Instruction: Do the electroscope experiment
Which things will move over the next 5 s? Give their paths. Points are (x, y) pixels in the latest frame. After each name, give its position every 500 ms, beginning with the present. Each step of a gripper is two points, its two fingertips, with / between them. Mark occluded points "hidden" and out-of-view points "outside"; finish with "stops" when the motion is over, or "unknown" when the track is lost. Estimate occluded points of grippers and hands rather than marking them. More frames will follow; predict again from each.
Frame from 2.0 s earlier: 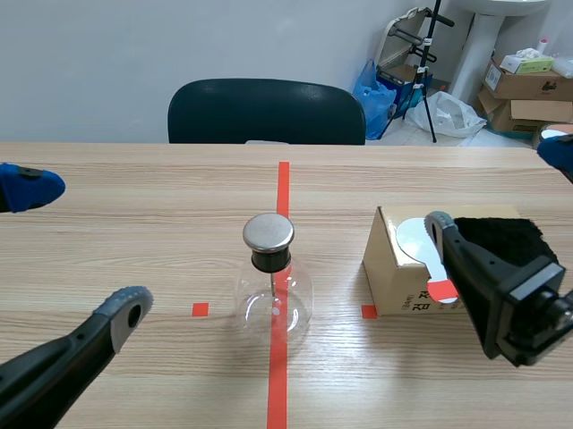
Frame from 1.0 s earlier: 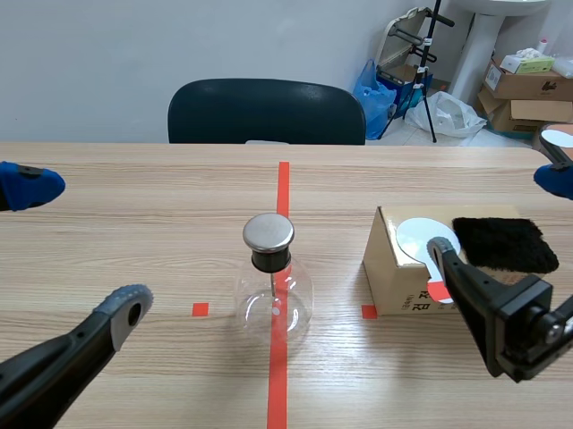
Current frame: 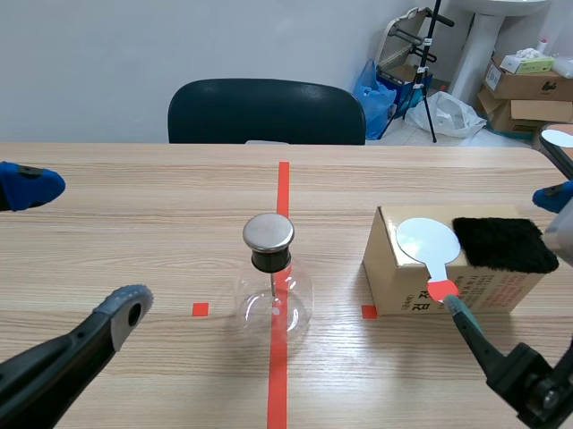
robot's right gripper: (453, 305)/(534, 212) (446, 330)/(512, 234) (434, 357)/(486, 272) (424, 348)/(470, 278) (422, 323)/(460, 257) (426, 317)/(460, 251) (429, 320)/(457, 255) (424, 320)/(452, 255) (424, 314)/(445, 265) (437, 289)/(438, 288) (437, 289)/(438, 288)

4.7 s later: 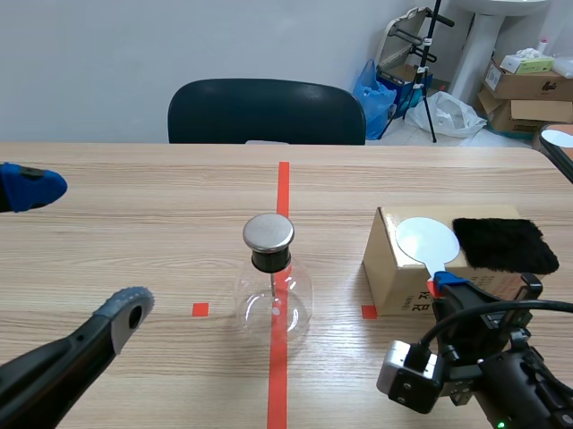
white plastic paddle with red tape: (430, 251) (430, 251) (430, 251) (430, 251) (430, 251) (430, 251) (430, 251) (430, 251) (431, 251) (431, 213) (388, 200)
robot's right gripper: (437, 289)/(438, 288) (437, 289)/(438, 288) (437, 289)/(438, 288) (437, 289)/(438, 288) (437, 289)/(438, 288) (437, 289)/(438, 288) (437, 289)/(438, 288) (437, 289)/(438, 288) (437, 289)/(438, 288) (450, 249)/(450, 248) (389, 224)/(389, 223)

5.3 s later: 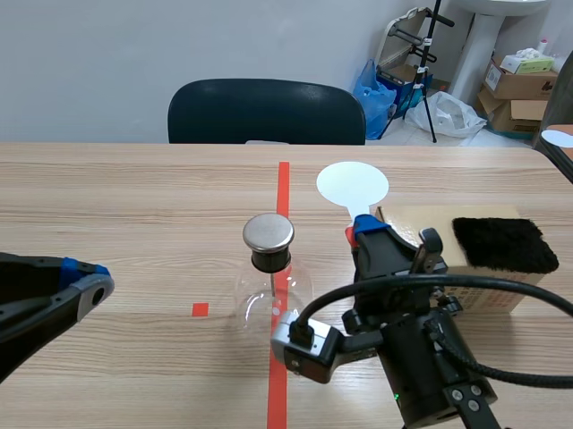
white plastic paddle with red tape: (355, 197) (362, 210) (369, 218) (368, 216) stops
robot's left gripper: (112, 284)/(112, 284) (165, 338)/(165, 338) (206, 317)/(206, 317) (207, 309)/(207, 309) (220, 312)/(220, 312) stops
robot's right gripper: (362, 232)/(362, 231) (368, 247)/(368, 246) (373, 256)/(374, 255) (372, 254)/(373, 253) stops

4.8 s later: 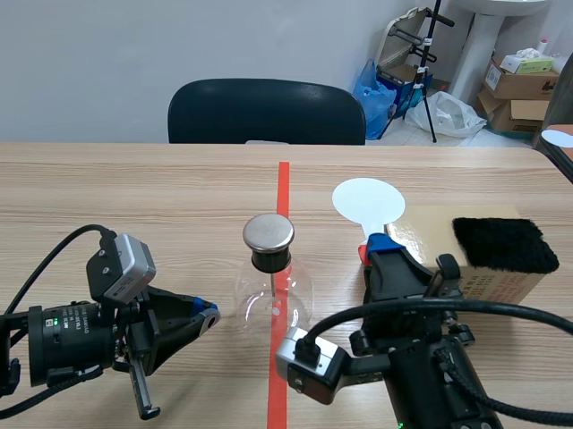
white plastic paddle with red tape: (370, 213) (370, 213) (370, 213) (334, 220) (278, 237) (273, 239) (273, 239) (313, 224) (386, 213) (395, 211) (372, 213)
robot's right gripper: (375, 251)/(375, 250) (375, 251)/(375, 250) (375, 251)/(375, 250) (347, 257)/(347, 256) (295, 277)/(295, 276) (293, 278)/(293, 277) (293, 278)/(293, 277) (322, 265)/(322, 264) (395, 249)/(395, 248) (414, 248)/(415, 247) (376, 251)/(376, 250)

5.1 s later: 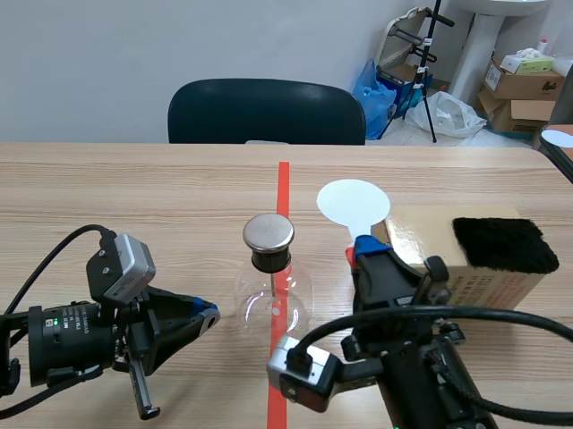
white plastic paddle with red tape: (355, 214) (273, 239) (265, 243) (265, 243) (285, 235) (328, 221) (362, 216) (397, 211) stops
robot's right gripper: (361, 253)/(361, 252) (292, 279)/(292, 278) (285, 282)/(285, 281) (285, 282)/(285, 281) (294, 277)/(295, 276) (359, 254)/(360, 253) (398, 249)/(399, 248) stops

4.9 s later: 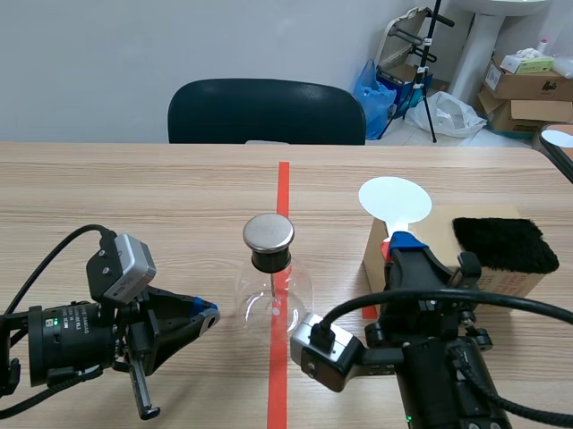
white plastic paddle with red tape: (396, 211) (396, 211) (396, 211) (396, 211) (421, 214) (447, 218) (492, 212) (519, 229) (520, 253) (522, 258) (492, 261)
robot's left gripper: (219, 315)/(219, 315) (219, 315)/(219, 315) (219, 315)/(219, 315) (219, 315)/(219, 315) (219, 315)/(219, 315) (219, 316)/(219, 316) (199, 330)/(199, 330) (148, 307)/(148, 307) (140, 311)/(140, 311) (123, 241)/(156, 369) (124, 242)/(156, 369)
robot's right gripper: (397, 249)/(398, 248) (397, 249)/(398, 248) (397, 249)/(398, 248) (397, 249)/(398, 248) (395, 249)/(395, 248) (436, 243)/(437, 242) (499, 245)/(500, 244) (536, 273)/(537, 272) (524, 292)/(525, 291) (527, 304)/(528, 303) (505, 305)/(505, 304)

